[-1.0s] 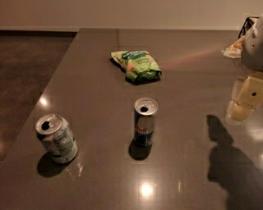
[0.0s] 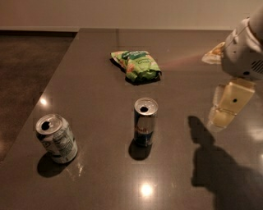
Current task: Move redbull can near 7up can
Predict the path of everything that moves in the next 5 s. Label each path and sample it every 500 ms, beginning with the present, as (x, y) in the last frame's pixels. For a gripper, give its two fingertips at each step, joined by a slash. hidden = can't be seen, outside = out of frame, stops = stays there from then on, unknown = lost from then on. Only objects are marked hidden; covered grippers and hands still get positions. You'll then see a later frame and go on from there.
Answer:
Red Bull can: (145, 122) (145, 122) (145, 122) (145, 122) (145, 122) (137, 118) (129, 114) (109, 119) (95, 126) (94, 128) (95, 129)
robot gripper: (213, 129)/(203, 60) (186, 144)/(175, 72) (163, 153)/(152, 80) (144, 147)/(139, 83) (130, 130)/(129, 96) (120, 122)/(119, 94) (111, 114)/(110, 92) (89, 122)/(88, 98) (74, 131)/(72, 105) (73, 134)/(71, 109) (74, 136)/(72, 112)

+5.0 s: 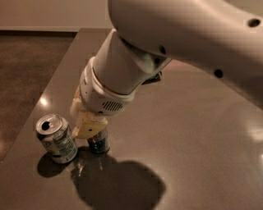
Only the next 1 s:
robot gripper: (74, 136)/(72, 112) (72, 138)/(70, 112) (74, 141)/(70, 107)

